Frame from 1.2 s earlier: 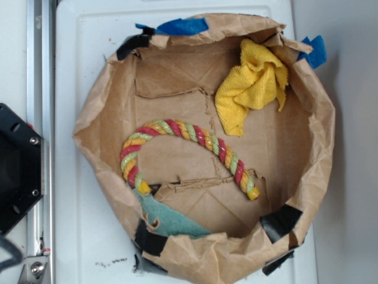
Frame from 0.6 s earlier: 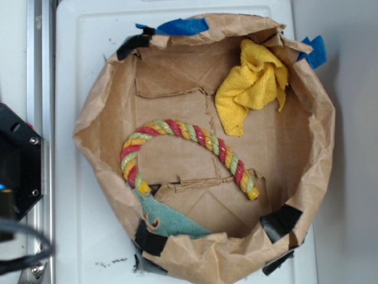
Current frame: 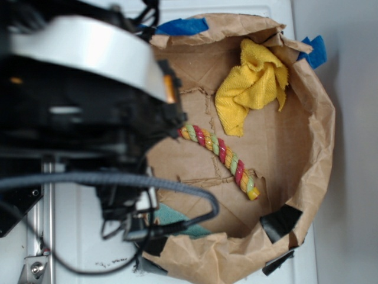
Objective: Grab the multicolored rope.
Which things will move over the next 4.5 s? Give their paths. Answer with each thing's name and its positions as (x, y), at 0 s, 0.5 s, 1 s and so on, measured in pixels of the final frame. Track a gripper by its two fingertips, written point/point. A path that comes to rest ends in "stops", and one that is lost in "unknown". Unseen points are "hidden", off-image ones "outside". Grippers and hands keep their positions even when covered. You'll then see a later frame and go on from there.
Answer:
multicolored rope: (187, 150) (187, 150) (187, 150) (187, 150) (187, 150) (186, 151) (186, 151) (186, 150) (185, 148) (179, 142)
robot's right gripper: (125, 117)/(134, 203) (170, 95)/(179, 163) (171, 94)/(181, 162) (182, 100)/(195, 157) (179, 96)/(193, 147) (181, 99)/(193, 147) (185, 109)/(189, 158) (184, 116)/(188, 155) (180, 126)/(182, 149) (172, 119)/(174, 142)

